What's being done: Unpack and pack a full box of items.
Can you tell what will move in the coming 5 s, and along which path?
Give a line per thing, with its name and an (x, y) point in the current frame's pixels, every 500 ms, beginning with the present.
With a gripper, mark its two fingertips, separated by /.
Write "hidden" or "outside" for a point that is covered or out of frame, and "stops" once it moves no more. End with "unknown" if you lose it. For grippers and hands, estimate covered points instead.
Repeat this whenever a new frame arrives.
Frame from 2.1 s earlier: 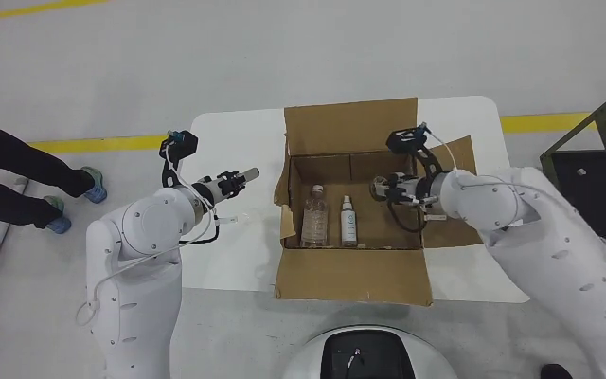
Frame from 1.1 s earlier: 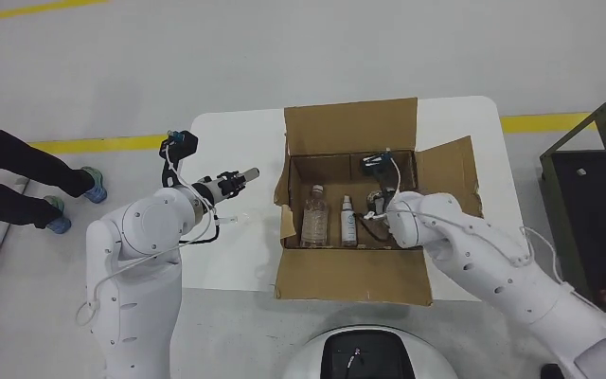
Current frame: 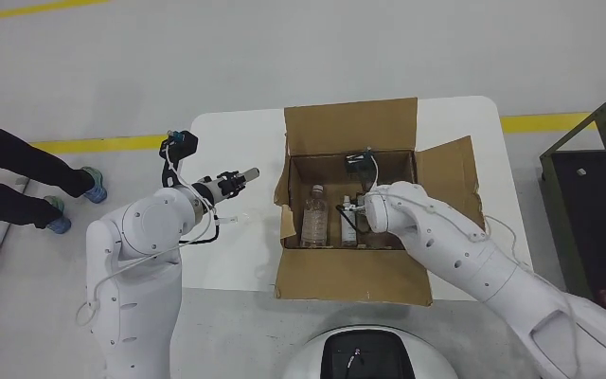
robot's left gripper: (211, 188)/(260, 171) (211, 188)/(260, 171) (211, 188)/(260, 171) (211, 188)/(260, 171) (211, 188)/(260, 171) (211, 188)/(260, 171) (259, 182)/(290, 180) (313, 201)/(314, 201) (314, 208)/(324, 212) (289, 193)/(334, 208) (241, 187)/(287, 191)
robot's right gripper: (352, 201)/(377, 197) (385, 138)/(385, 138) (548, 133)/(548, 134) (452, 170)/(452, 170) (387, 188)/(387, 188) (376, 187)/(376, 187) (402, 167)/(402, 167) (455, 139)/(454, 139) (435, 118)/(435, 118) (412, 109)/(412, 109) (390, 136)/(390, 136)

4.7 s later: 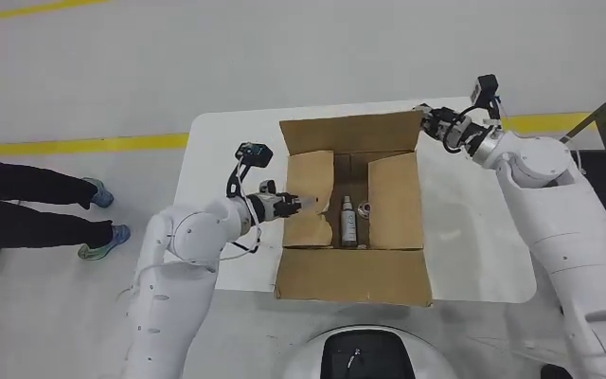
cardboard box: (352, 208) (353, 217) (353, 226) (353, 226) (353, 226) (352, 212) (351, 204) stops
robot's left gripper: (272, 190)/(319, 201) (232, 189)/(276, 194) (236, 186)/(282, 196) (210, 216)/(251, 261) (247, 242)/(273, 297) (249, 218)/(285, 268) (255, 199)/(295, 246) (254, 188)/(300, 215) (244, 185)/(292, 211) (220, 203)/(268, 229) (245, 191)/(290, 219)
robot's right gripper: (410, 111)/(410, 112) (381, 151)/(381, 151) (369, 167)/(369, 167) (369, 169)/(369, 169) (364, 171)/(364, 171) (363, 174)/(363, 174) (361, 175)/(361, 175) (360, 168)/(360, 168) (347, 187)/(347, 187) stops

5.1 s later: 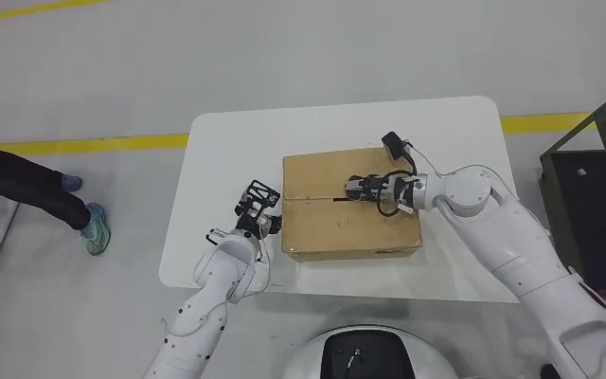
robot's left gripper: (245, 188)/(290, 215) (226, 167)/(282, 185) (229, 161)/(288, 182) (204, 183)/(258, 202) (238, 190)/(282, 219) (245, 184)/(290, 208) (249, 186)/(278, 199) (254, 194)/(294, 227) (256, 189)/(297, 217) (273, 196)/(276, 198) (264, 187)/(278, 195)

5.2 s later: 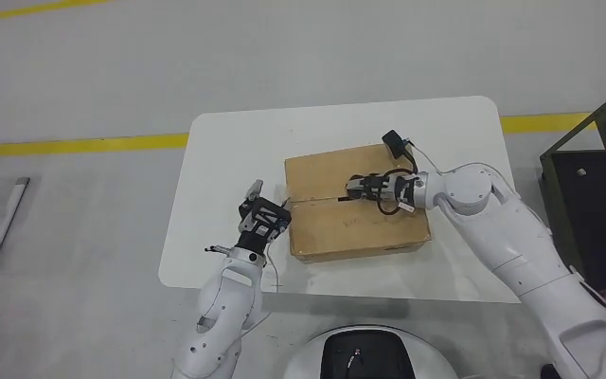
cardboard box: (355, 202) (354, 202) (354, 203) (354, 203) (344, 204) (333, 206) (329, 207) (329, 207) (329, 207) (327, 207) (324, 208)
clear tape strip: (287, 204) (289, 202) (292, 200) (296, 199) (301, 199) (306, 200) (317, 199) (323, 198) (324, 199) (322, 200) (320, 201)
robot's left gripper: (253, 180)/(291, 201) (241, 169)/(294, 194) (252, 162)/(305, 190) (259, 157)/(313, 187) (284, 149)/(334, 184) (307, 152)/(352, 192) (252, 145)/(311, 174) (261, 156)/(313, 186) (279, 162)/(327, 198) (292, 161)/(339, 202) (310, 160)/(356, 204)
robot's right gripper: (345, 187)/(346, 187) (344, 188)/(344, 188) (348, 172)/(348, 172) (443, 152)/(443, 153) (411, 184)/(411, 184) (390, 189)/(390, 189) (417, 160)/(420, 170) (410, 162)/(414, 172) (397, 179)/(401, 187) (383, 189)/(384, 190) (380, 194)/(381, 194)

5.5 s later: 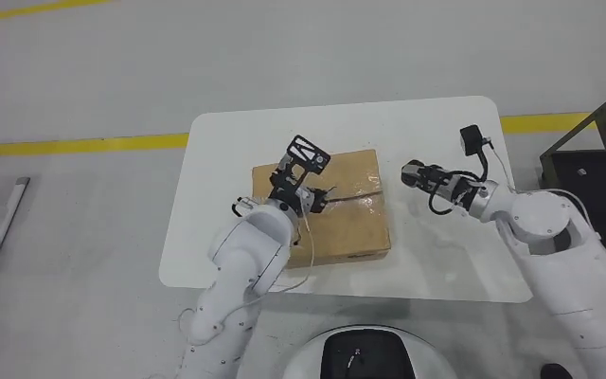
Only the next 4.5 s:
robot's left gripper: (284, 155)/(339, 193) (216, 178)/(252, 188) (212, 188)/(222, 190) (183, 188)/(246, 200) (183, 188)/(246, 200) (180, 185)/(244, 193) (185, 183)/(248, 192) (194, 181)/(257, 192) (206, 178)/(268, 192) (197, 166)/(265, 180)
robot's right gripper: (401, 170)/(401, 170) (362, 168)/(362, 168) (344, 172)/(344, 172) (267, 200)/(268, 200) (257, 206)/(257, 206) (271, 200)/(271, 200) (299, 200)/(300, 200) (344, 192)/(344, 192) (411, 169)/(412, 169) (446, 144)/(446, 144)

